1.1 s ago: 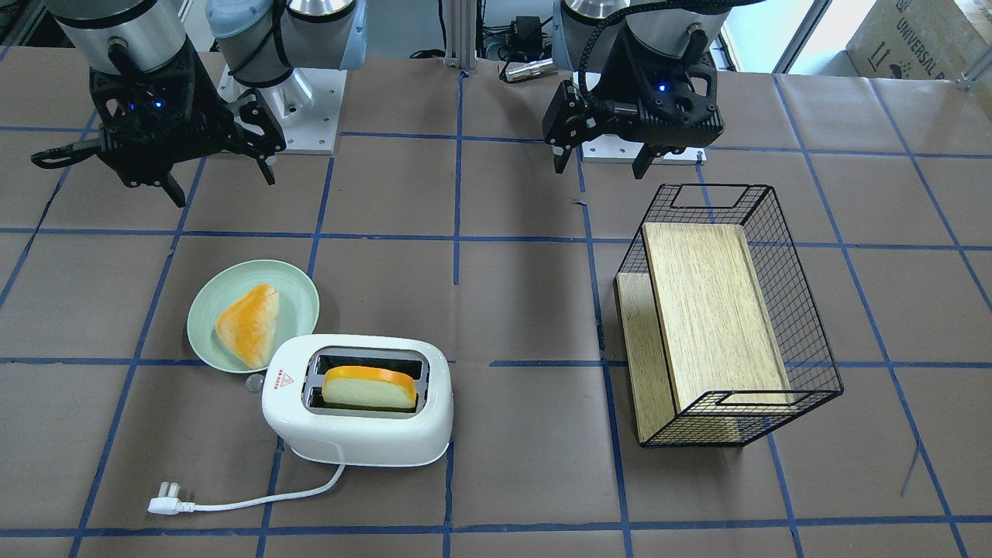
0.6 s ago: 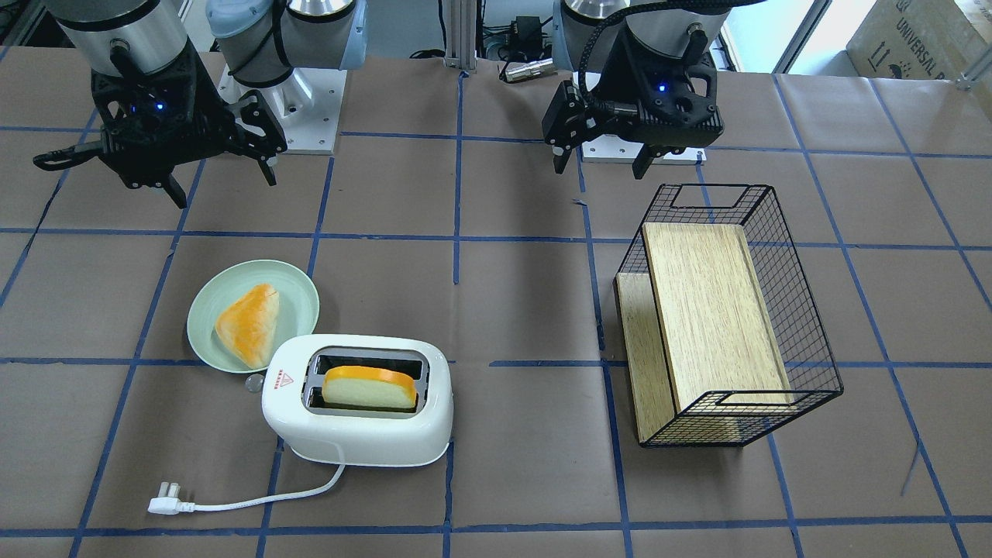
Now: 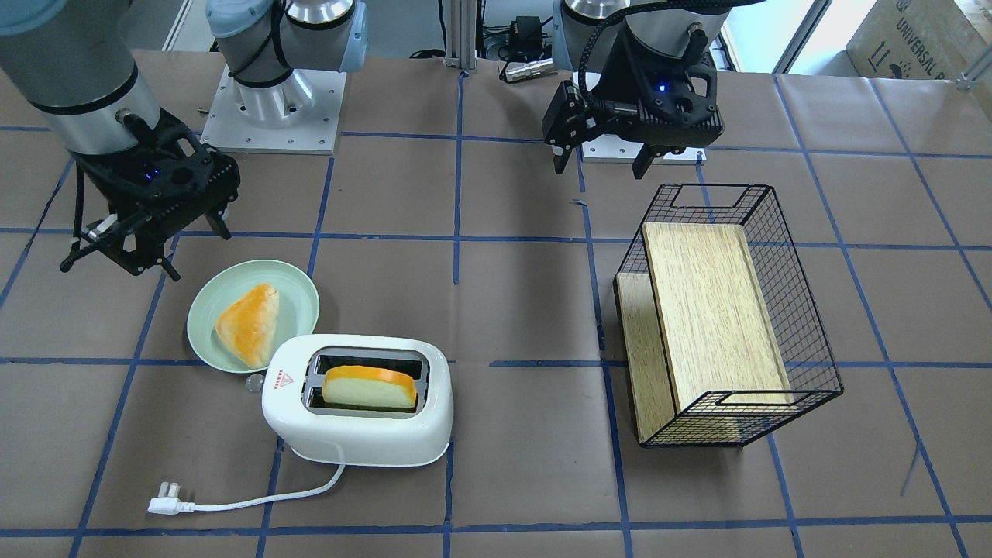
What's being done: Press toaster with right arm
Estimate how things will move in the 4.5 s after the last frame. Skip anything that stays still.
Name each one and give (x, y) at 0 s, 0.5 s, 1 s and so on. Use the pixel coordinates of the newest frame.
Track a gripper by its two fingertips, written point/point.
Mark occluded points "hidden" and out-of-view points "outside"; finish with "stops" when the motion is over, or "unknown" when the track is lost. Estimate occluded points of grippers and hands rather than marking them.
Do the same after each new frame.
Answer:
left gripper: (177, 279)/(228, 237) (207, 337)/(233, 317) (231, 377)/(239, 372) (242, 381)/(248, 377) (249, 387)/(255, 382) (251, 394)/(257, 389) (252, 401)/(259, 396) (219, 328)/(254, 321) (180, 245)/(249, 236) (157, 194)/(246, 184)

